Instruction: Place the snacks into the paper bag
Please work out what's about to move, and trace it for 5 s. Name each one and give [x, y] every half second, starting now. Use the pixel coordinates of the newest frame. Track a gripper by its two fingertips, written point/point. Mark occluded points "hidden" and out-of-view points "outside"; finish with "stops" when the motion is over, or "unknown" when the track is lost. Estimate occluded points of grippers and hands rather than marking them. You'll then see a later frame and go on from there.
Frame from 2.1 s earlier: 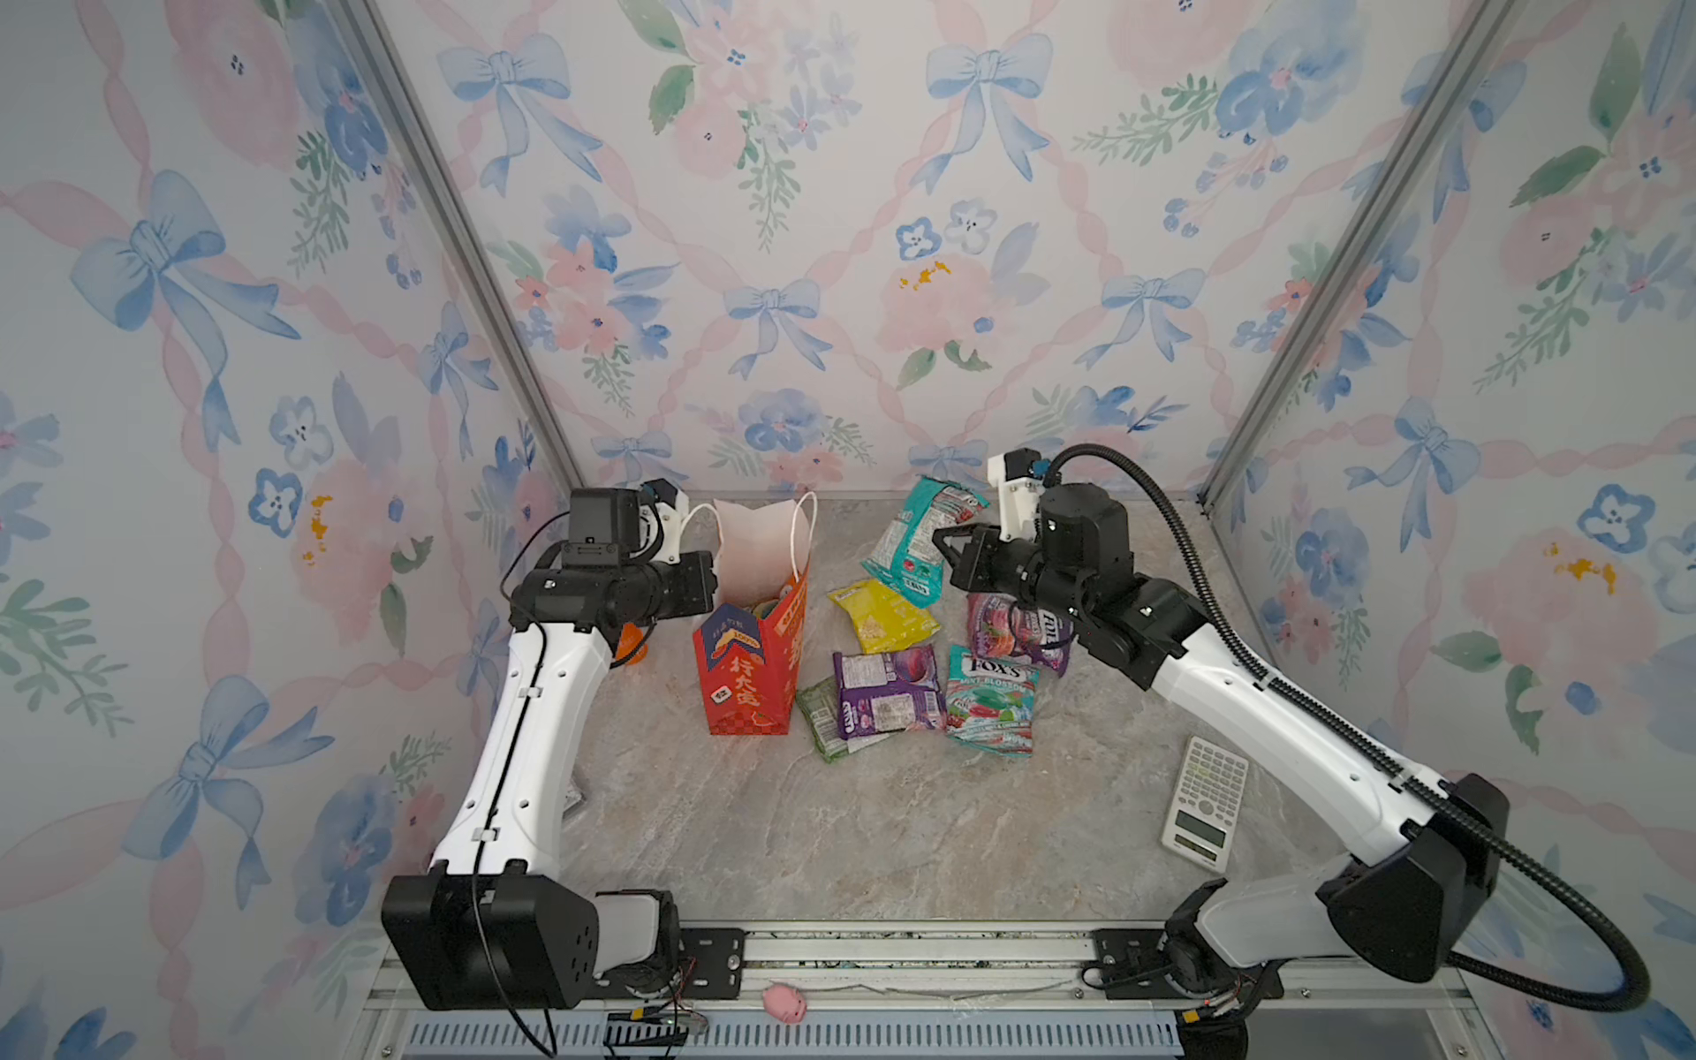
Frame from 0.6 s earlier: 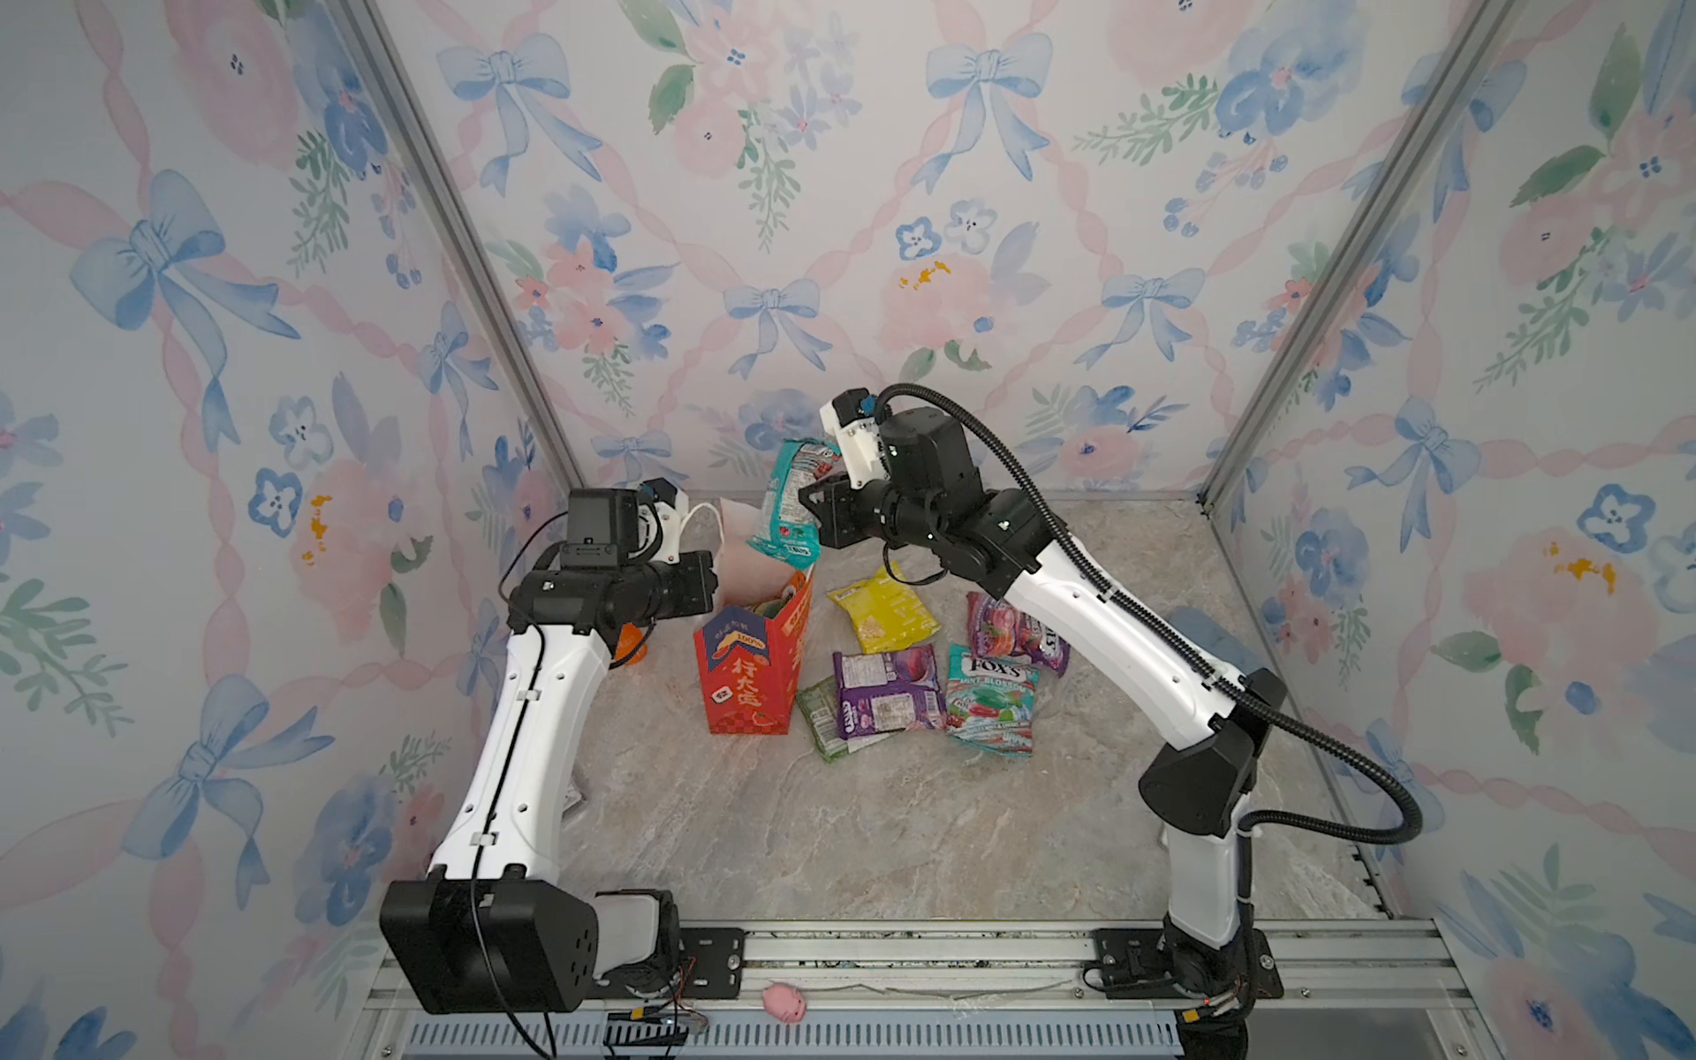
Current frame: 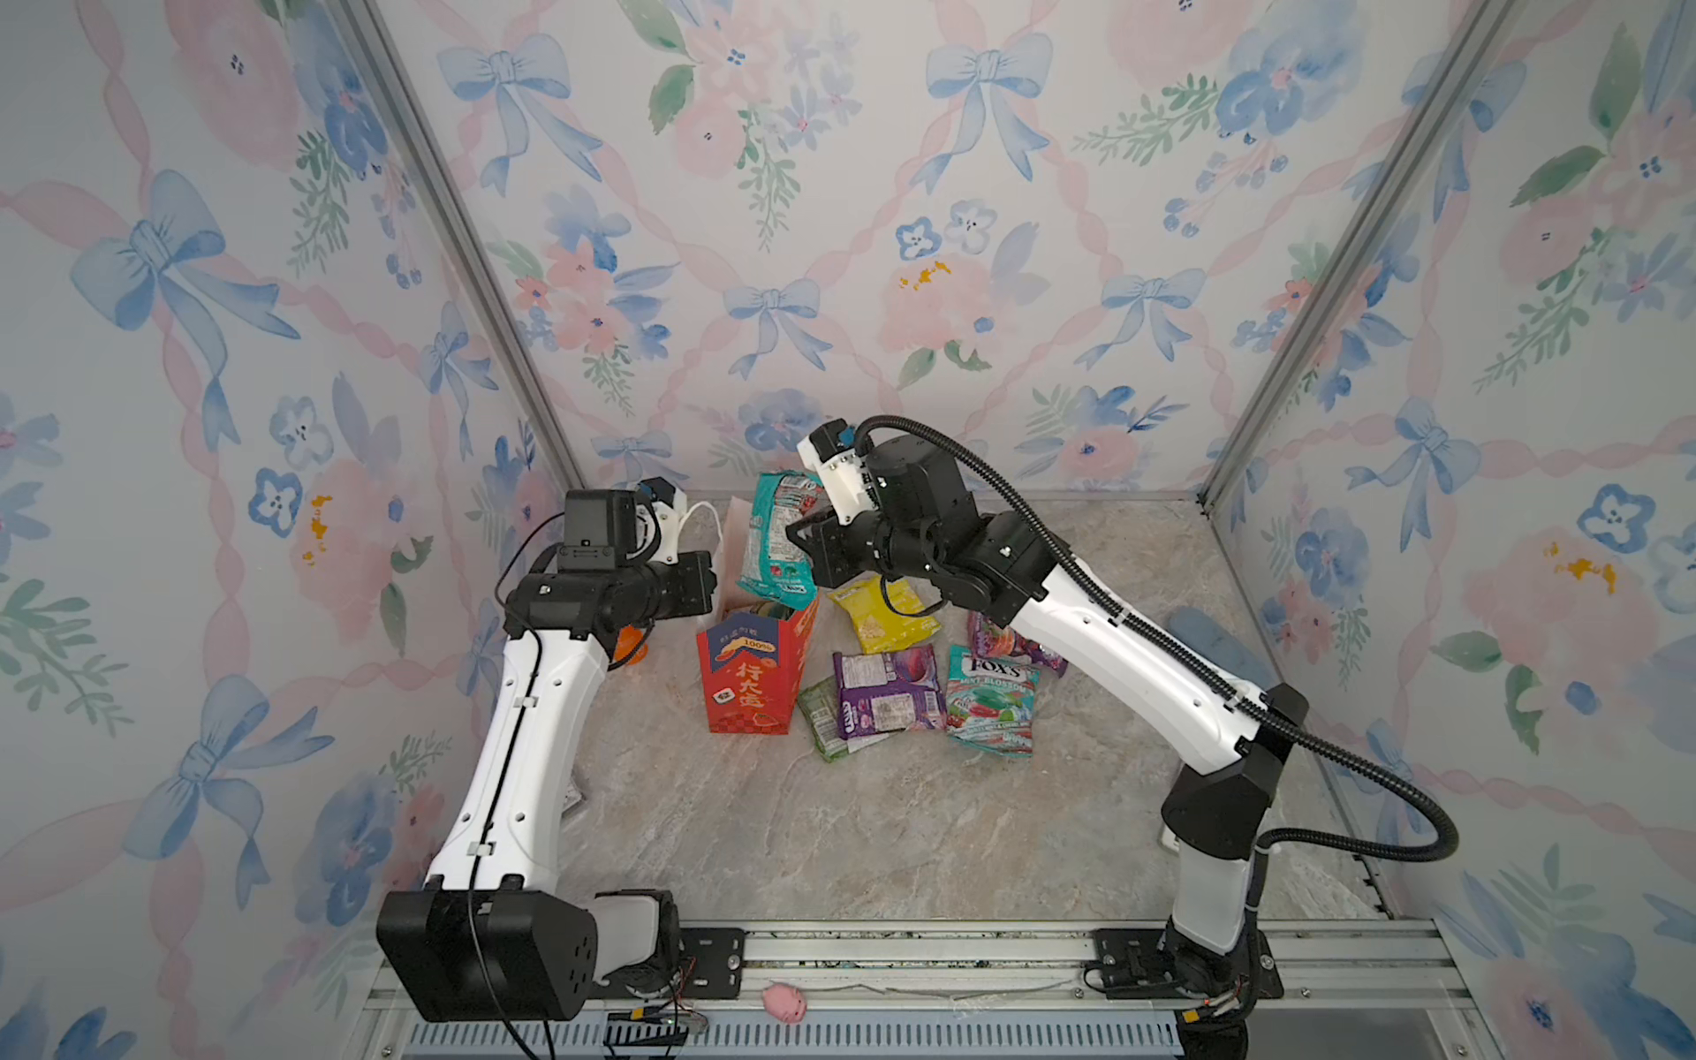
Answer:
teal and white snack pouch: [782, 538] [771, 564] [767, 573] [764, 571] [757, 610] [755, 629] stops
robot's right gripper: [789, 530]/[791, 530] [773, 559]/[775, 559] [767, 565]/[768, 564] [766, 558]/[767, 557] [762, 544]/[783, 539] [760, 540]/[793, 532] [776, 550]/[811, 536] [871, 605]/[929, 581] [1012, 633]/[1073, 648] [1022, 678]/[1063, 703] [1014, 696]/[1046, 717]

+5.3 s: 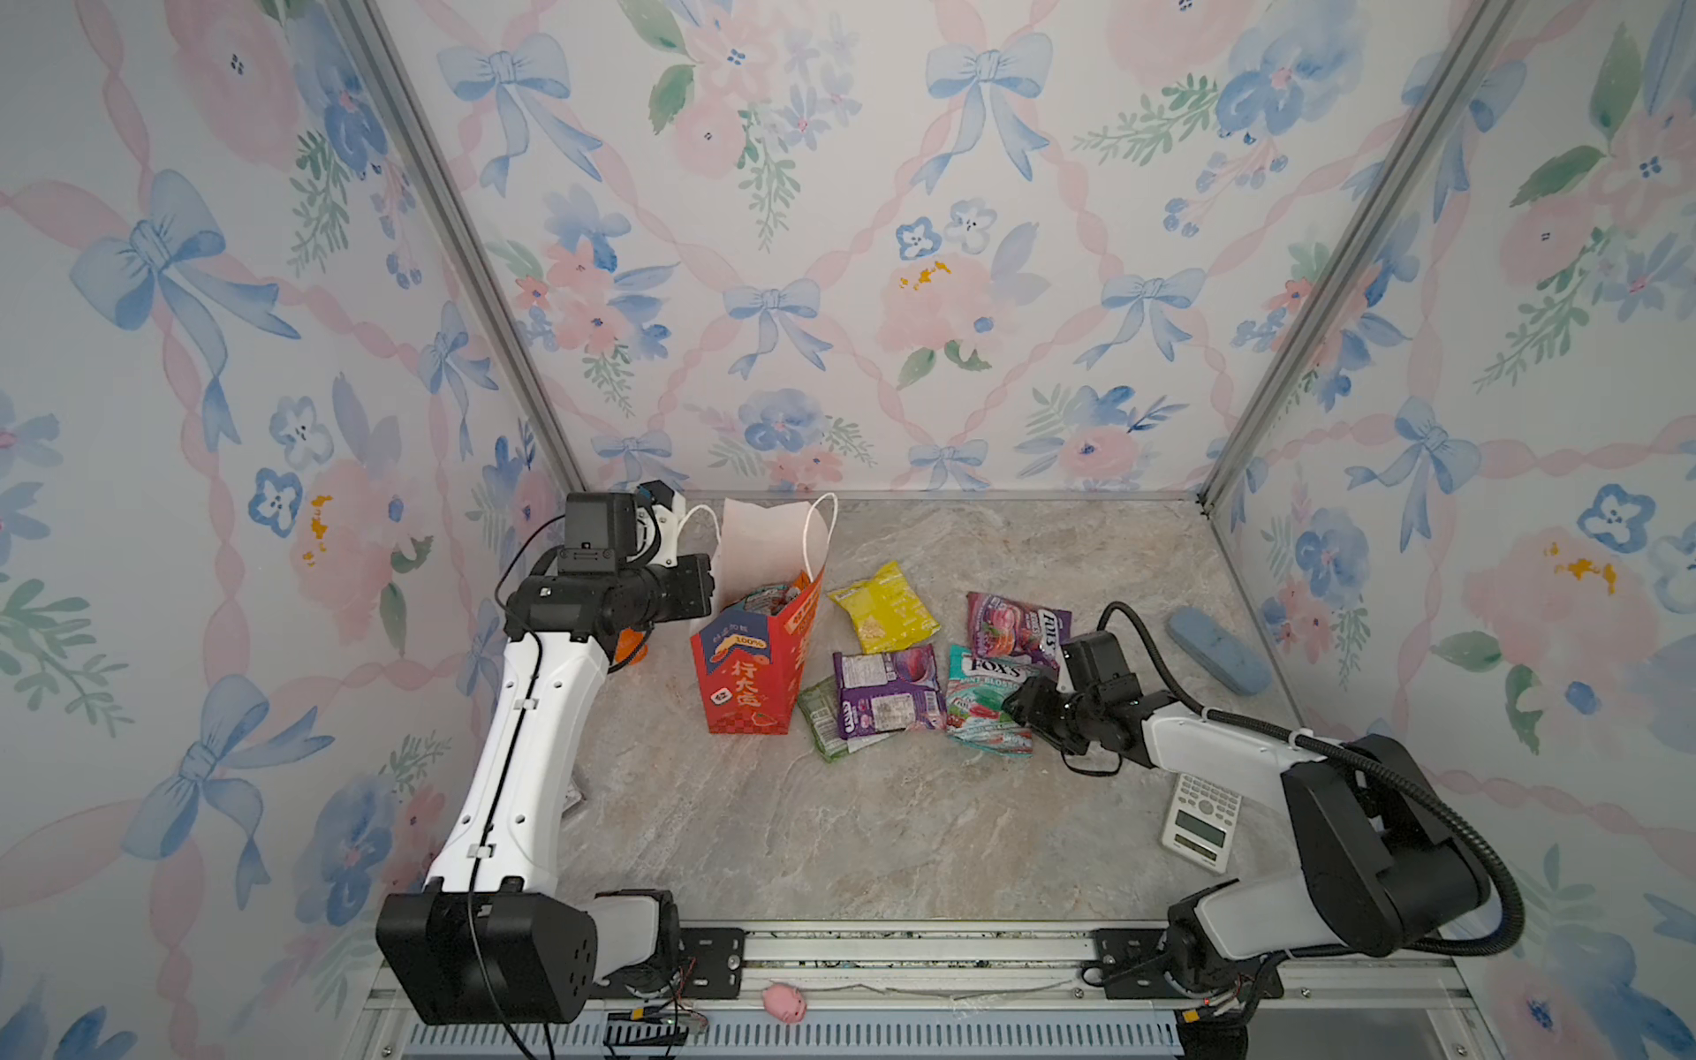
teal Fox's candy bag: [991, 697] [985, 695] [985, 688] [975, 644] [955, 578] [901, 472] [822, 444] [772, 449] [774, 496] [781, 522] [774, 530]
robot's right gripper: [1004, 706]/[1032, 724] [1005, 704]/[1011, 708] [1004, 693]/[1011, 697] [994, 651]/[1001, 654] [980, 583]/[986, 585] [929, 480]/[935, 481] [858, 416]/[865, 416] [794, 456]/[802, 454] [814, 506]/[822, 503] [807, 531]/[815, 528] [798, 538]/[806, 537]

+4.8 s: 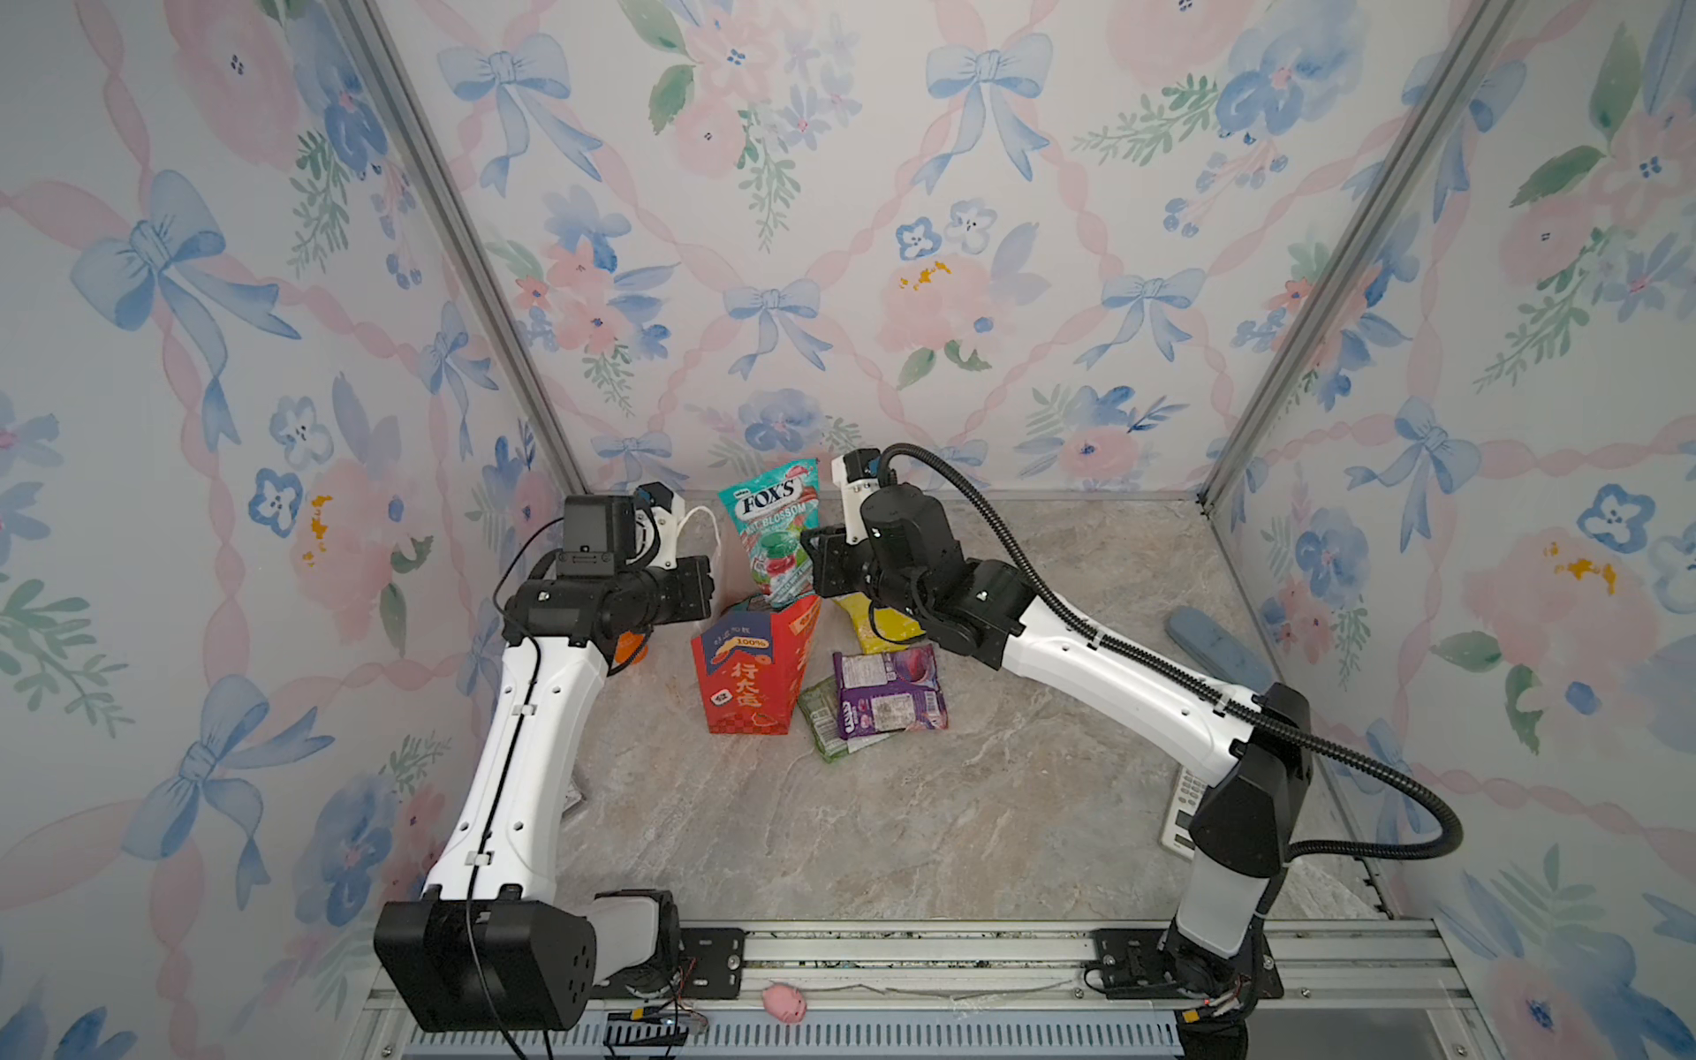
teal Fox's candy bag: [779, 530] [759, 530] [750, 534] [751, 542] [760, 549] [773, 552] [784, 556] [776, 556] [763, 570] [747, 607] [747, 609]
robot's right gripper: [803, 537]/[811, 536] [787, 537]/[795, 537] [765, 531]/[773, 530] [776, 546]/[784, 546] [787, 551]/[794, 551] [796, 556]/[804, 556] [804, 563]/[812, 563] [795, 562]/[803, 563] [769, 560]/[801, 561] [748, 549]/[790, 547] [739, 563]/[784, 549]

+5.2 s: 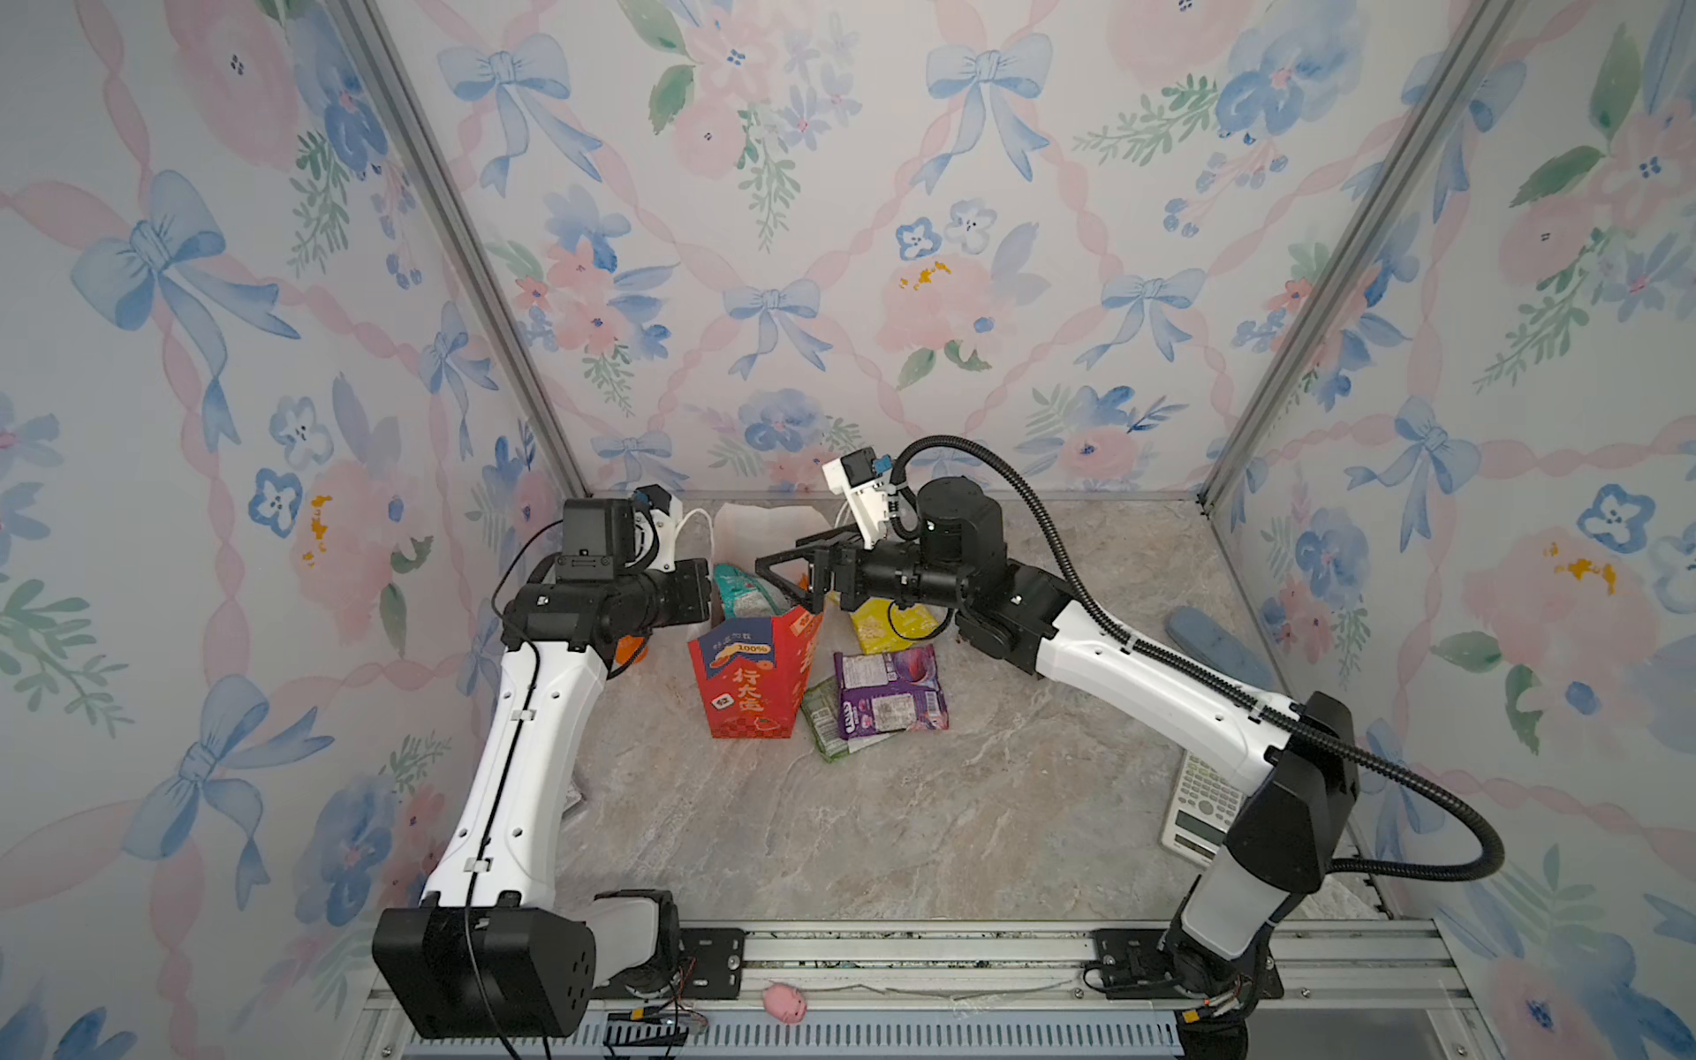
purple snack pouch: [888, 692] [888, 692] [888, 692] [888, 692] [888, 692] [888, 692] [890, 672] [899, 640] [905, 571] [894, 502] [897, 612]
robot's right gripper: [757, 566]/[795, 547] [833, 631]/[873, 601] [930, 662]/[965, 664] [922, 686]/[954, 688] [920, 685]/[943, 688] [929, 683]/[931, 683] [928, 653]/[929, 653] [916, 620]/[918, 620] [920, 561]/[921, 561] [908, 471]/[910, 470] [882, 405]/[884, 405]

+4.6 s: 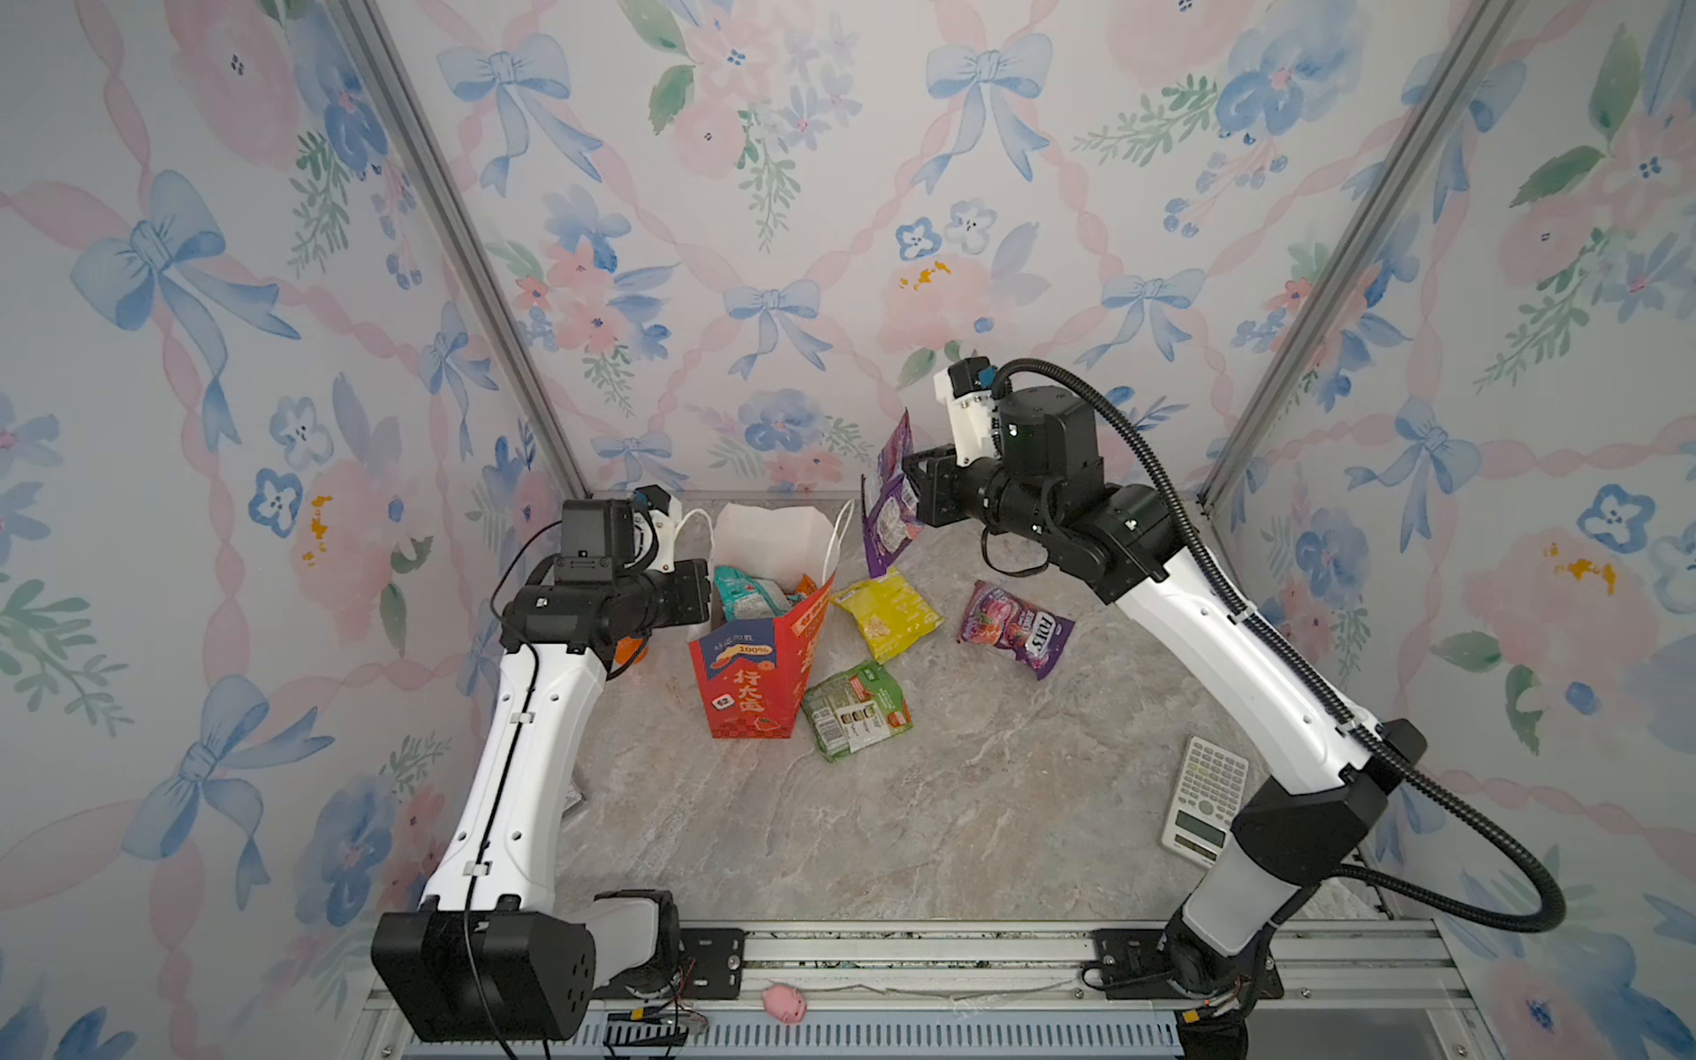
purple snack pouch: [890, 496] [898, 630] [902, 642] [906, 647] [909, 649] [909, 649] [915, 643] [932, 608] [940, 526] [907, 443] [835, 441]
robot's right gripper: [904, 463]/[906, 463] [880, 398]/[882, 398] [913, 525]/[934, 522] [952, 631]/[985, 643] [939, 648]/[969, 664] [930, 646]/[953, 664] [934, 647]/[937, 650] [944, 604]/[948, 607] [952, 524]/[956, 525] [930, 430]/[935, 431] [824, 433]/[829, 432]

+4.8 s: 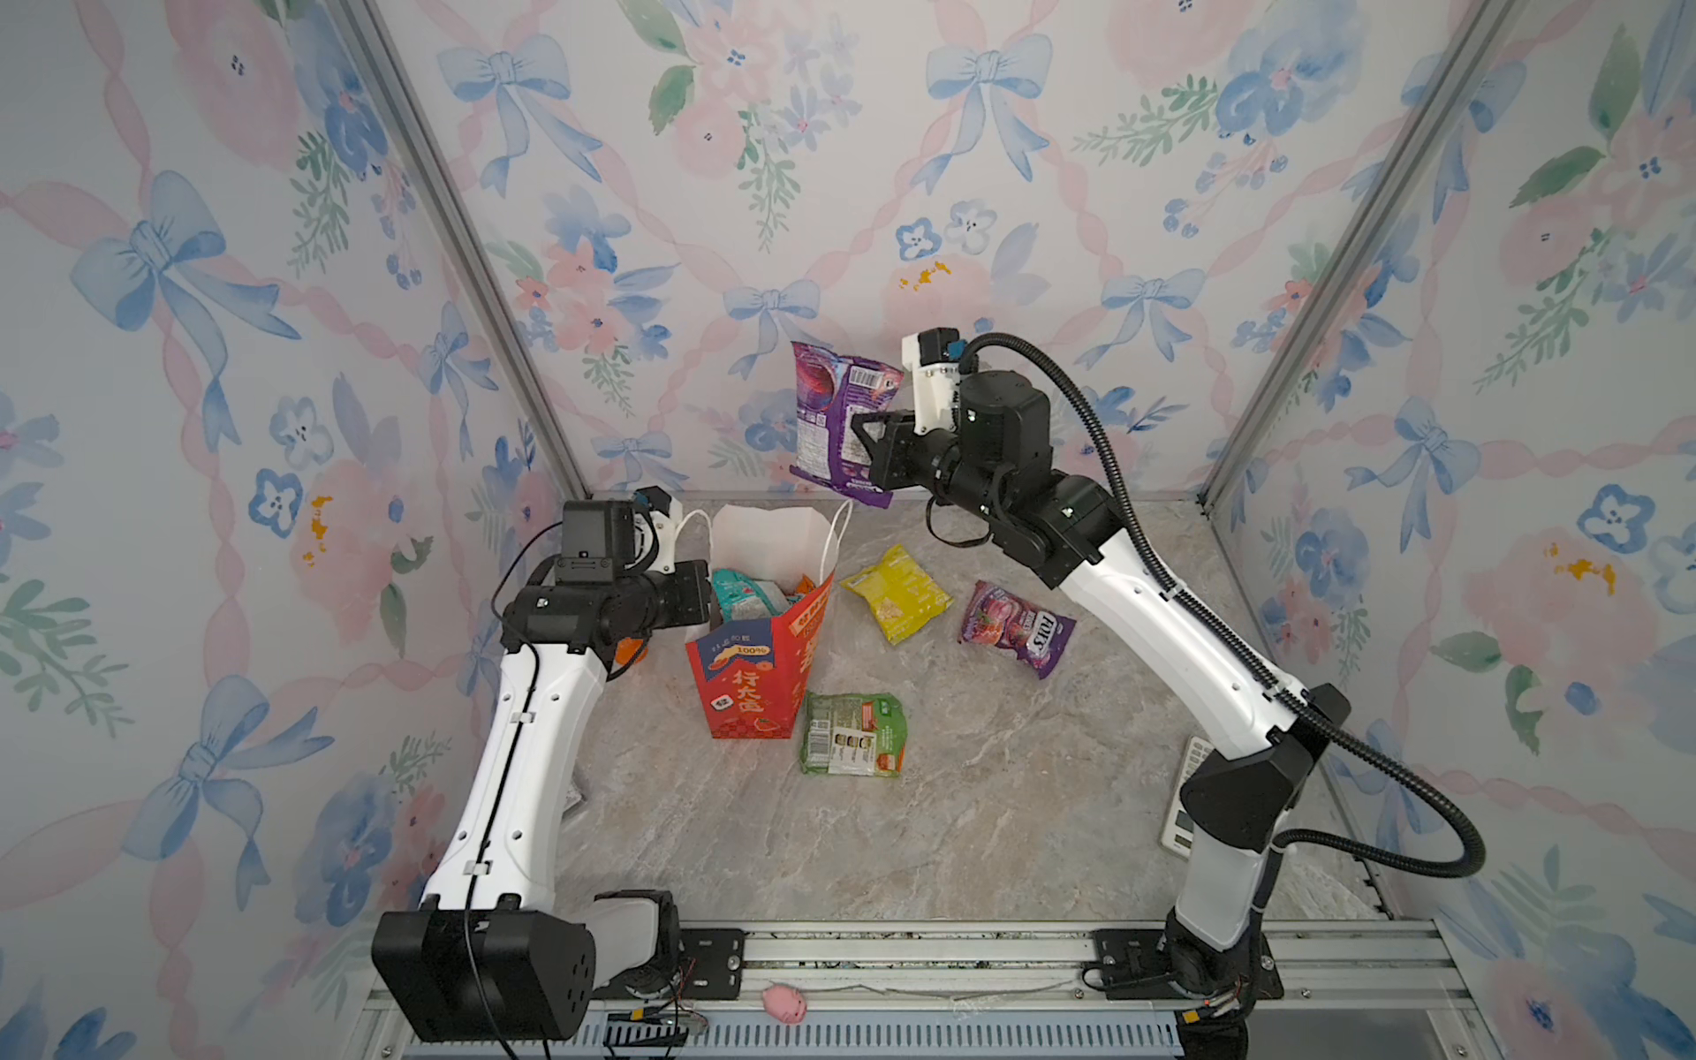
purple snack pouch: [845, 424] [814, 474] [783, 523] [766, 549] [756, 571] [759, 590] stops
robot's right gripper: [857, 419]/[863, 419] [801, 464]/[806, 463] [789, 519]/[794, 518] [776, 549]/[781, 548] [766, 551]/[782, 549] [759, 537]/[794, 533] [744, 506]/[783, 496] [761, 518]/[805, 496] [975, 553]/[1035, 553] [1053, 633]/[1105, 666] [1039, 643]/[1080, 675]

